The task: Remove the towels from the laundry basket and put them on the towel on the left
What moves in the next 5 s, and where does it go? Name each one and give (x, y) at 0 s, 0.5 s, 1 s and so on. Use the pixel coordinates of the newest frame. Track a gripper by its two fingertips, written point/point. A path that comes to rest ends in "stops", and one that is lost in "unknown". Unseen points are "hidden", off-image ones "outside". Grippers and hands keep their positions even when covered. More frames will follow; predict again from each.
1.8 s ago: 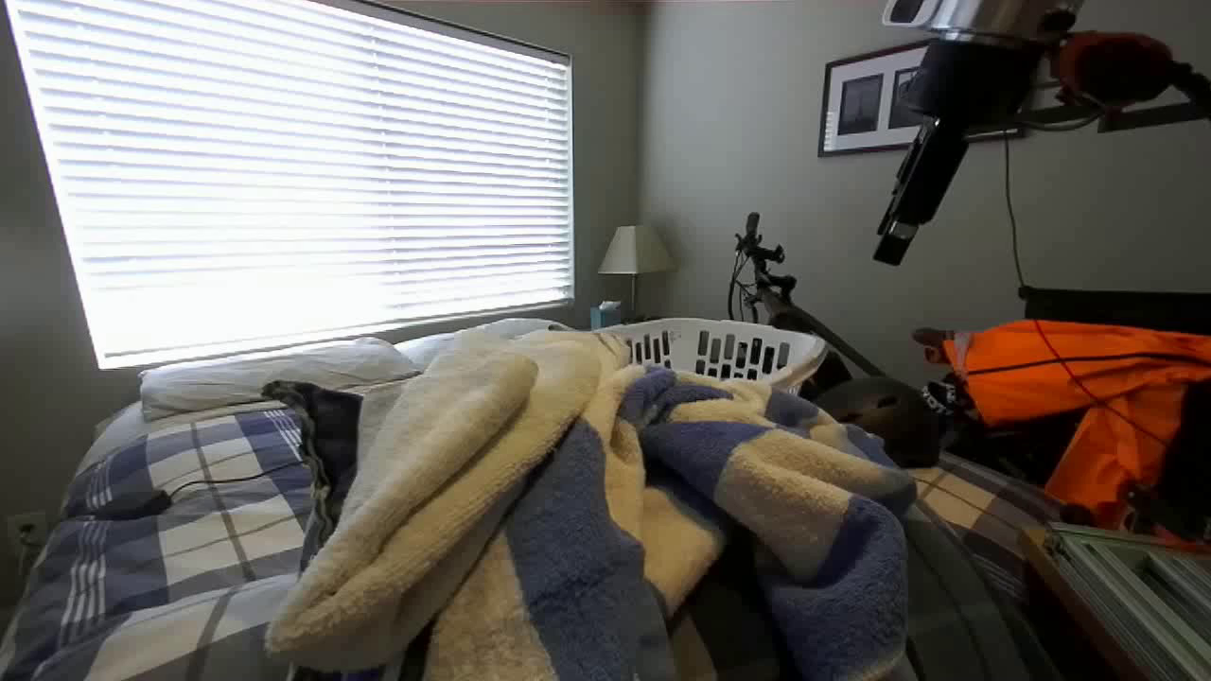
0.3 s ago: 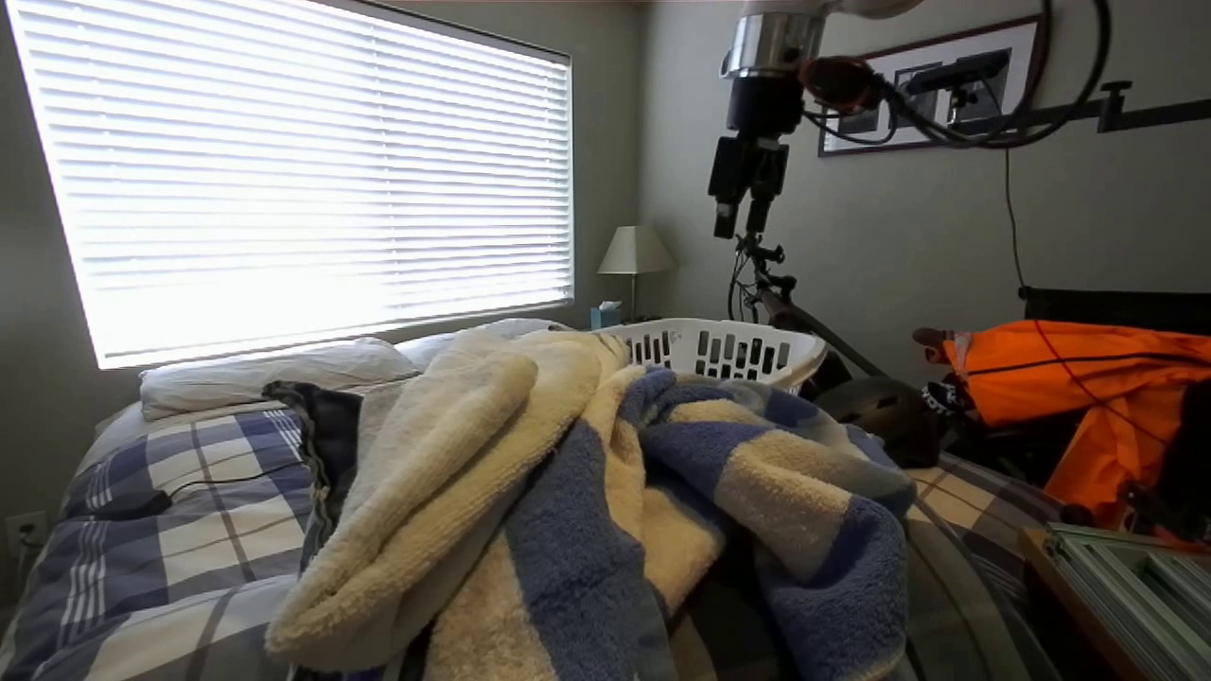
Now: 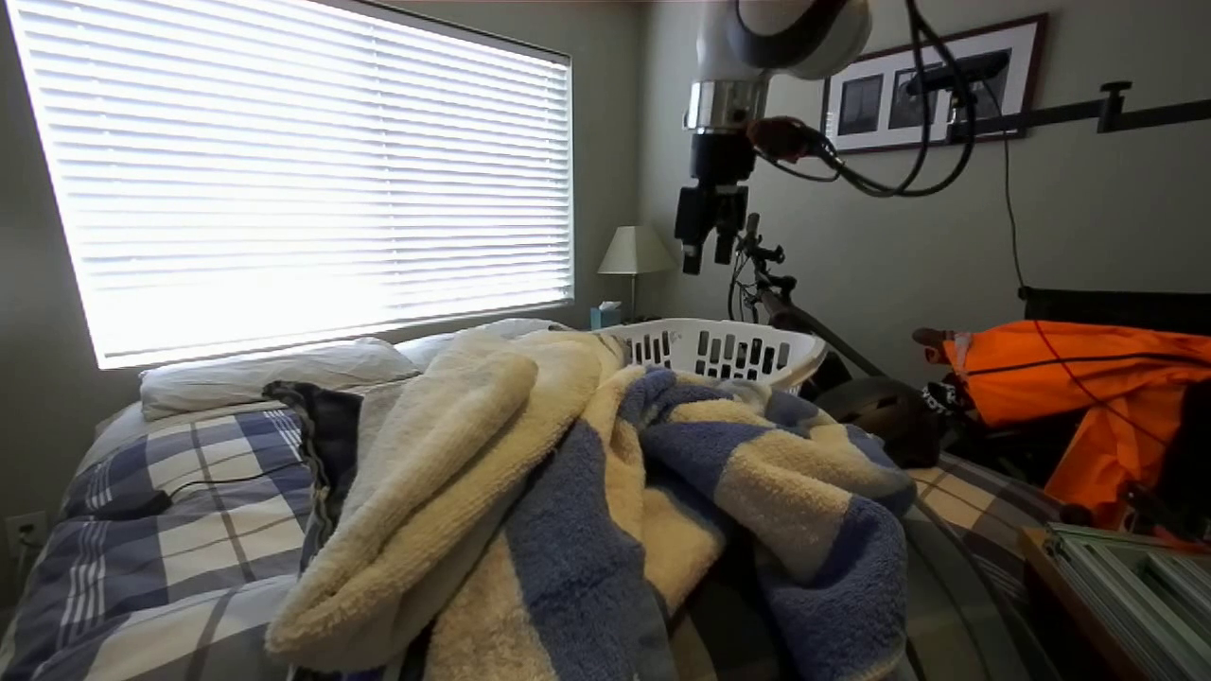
gripper: (722, 263)/(693, 274) (701, 327)/(672, 339) (694, 368)/(664, 380) (693, 367)/(662, 379) (688, 402)/(658, 418) (691, 440)/(663, 458) (696, 470)/(666, 489) (681, 482)/(649, 501) (681, 496)/(653, 512) (678, 496)/(668, 502) (658, 451)/(655, 452)

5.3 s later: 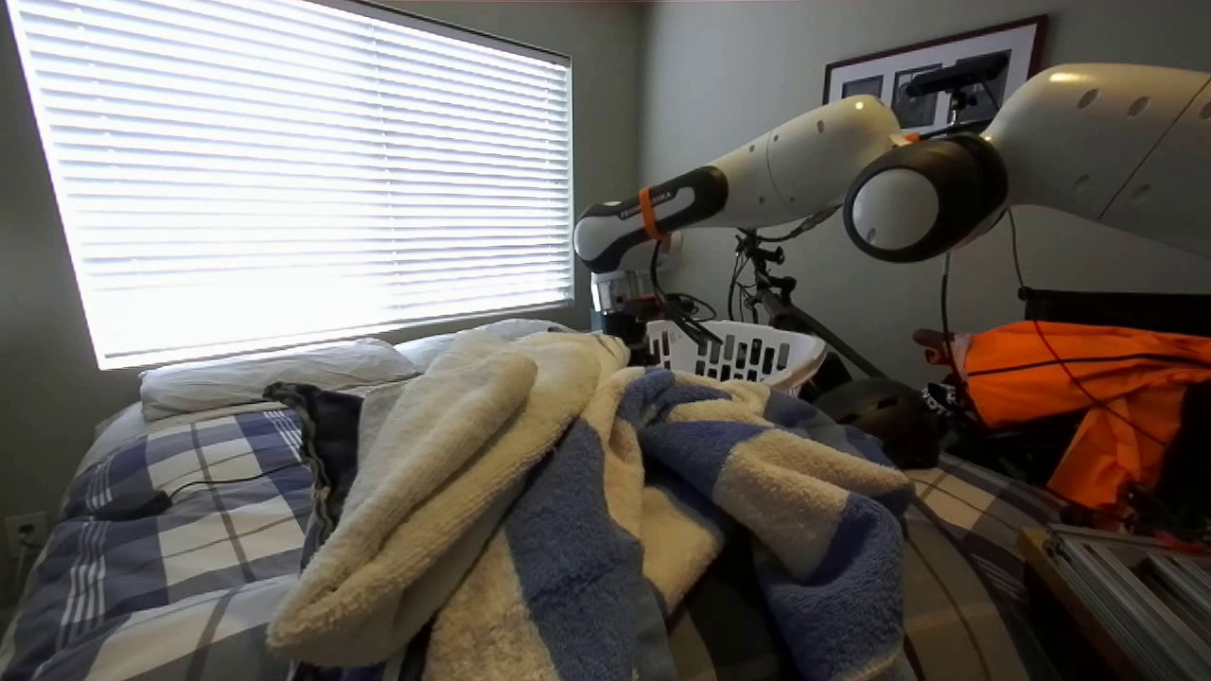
light green towel: hidden (636, 380) (653, 367) (655, 364) (644, 343) (628, 294) (623, 282) (649, 308) (665, 337) (672, 352) (672, 352)
gripper: (642, 415)/(640, 416) (634, 367)/(632, 367) (664, 355)/(664, 355) (665, 357)/(664, 357) (638, 334)/(638, 335) (629, 281)/(630, 281) (623, 272)/(626, 273) (649, 287)/(654, 289) (649, 308)/(692, 324) (688, 278)/(761, 293) (693, 231)/(728, 240)

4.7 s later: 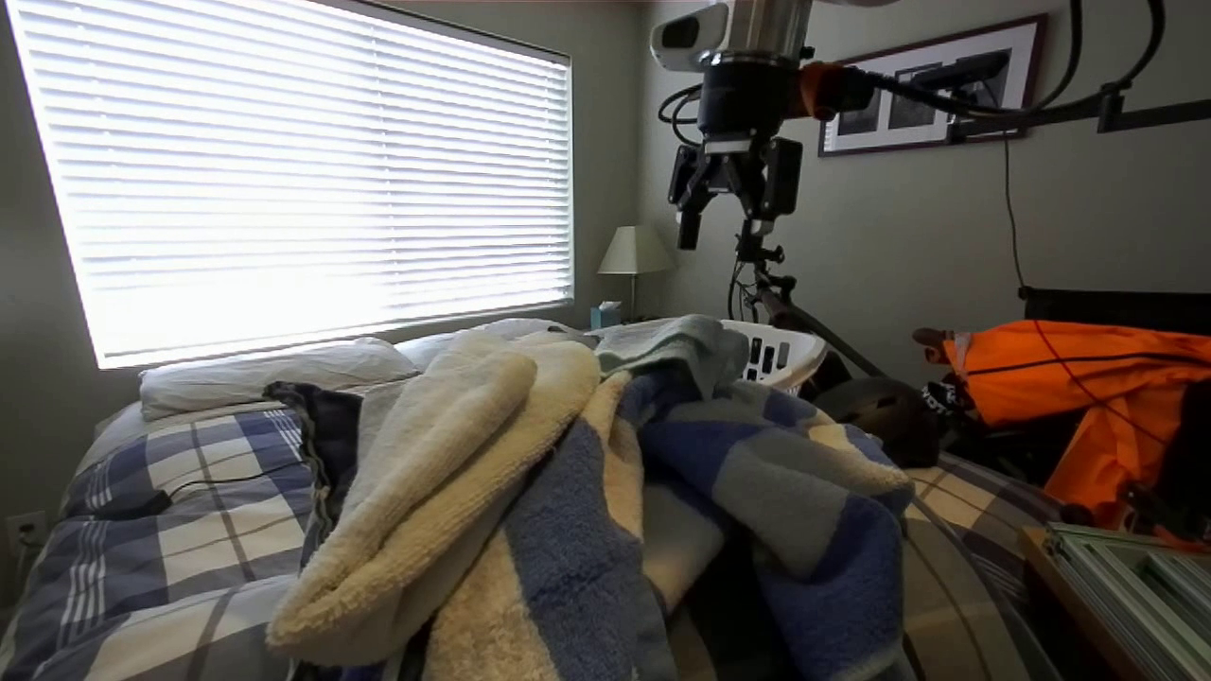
gripper: (689, 250)/(745, 263) (696, 234)/(714, 241) (688, 279)/(679, 287) (687, 329)/(660, 341) (692, 370)/(662, 385) (689, 385)/(664, 404) (687, 383)/(662, 403) (698, 408)/(674, 429) (703, 438)/(680, 459) (705, 452)/(682, 475) (705, 470)/(689, 488)

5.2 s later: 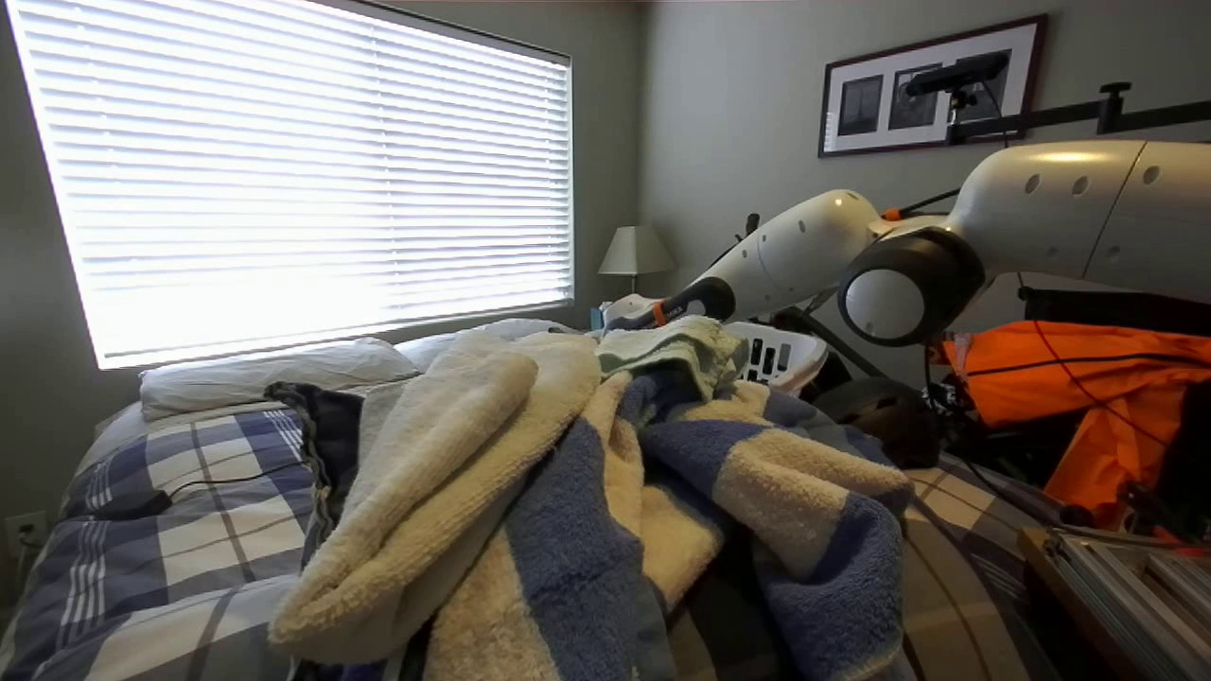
white towel with grey stripes: hidden hidden hidden hidden hidden hidden hidden (613, 393) (627, 386) (640, 382) (617, 351)
gripper: (702, 470)/(690, 483) (688, 463)/(687, 464) (662, 437)/(662, 438) (644, 399)/(643, 400) (635, 391)/(635, 392) (638, 392)/(639, 393) (612, 368)/(613, 369) (606, 338)/(607, 339) (636, 334)/(639, 335) (653, 332)/(656, 333) (629, 306)/(633, 307)

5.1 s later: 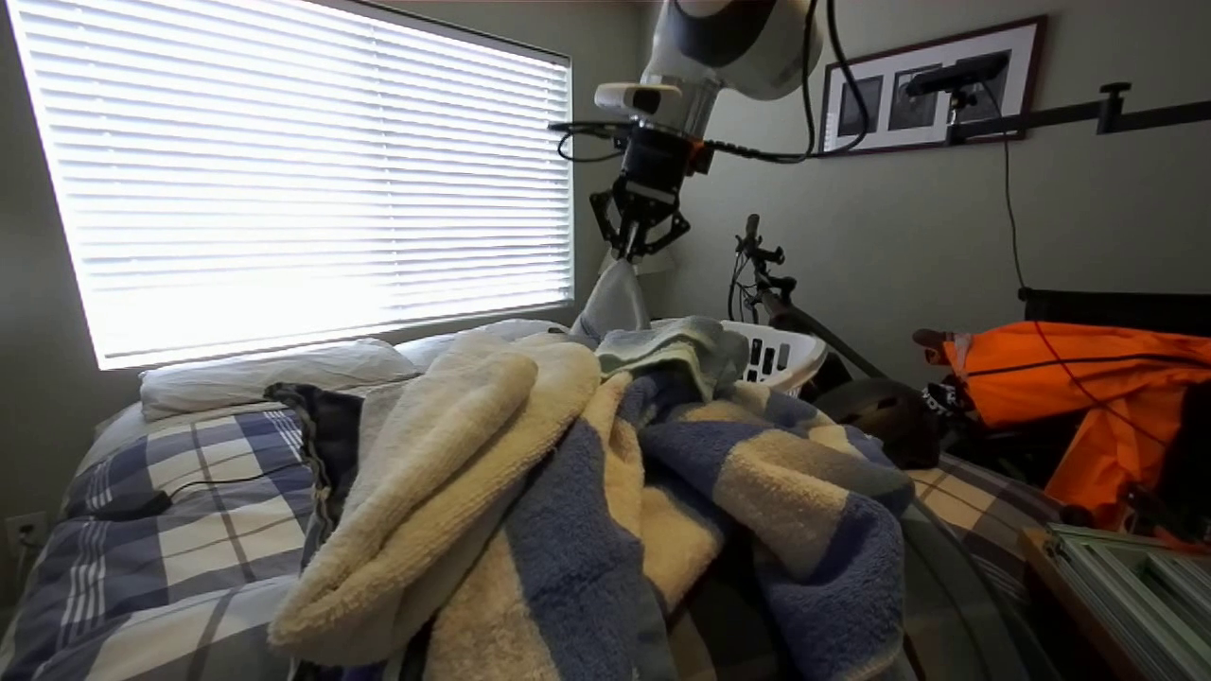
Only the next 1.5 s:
gripper: (619, 281)/(622, 282) (605, 195)/(609, 198) (594, 201)/(599, 204) (618, 186)/(664, 225)

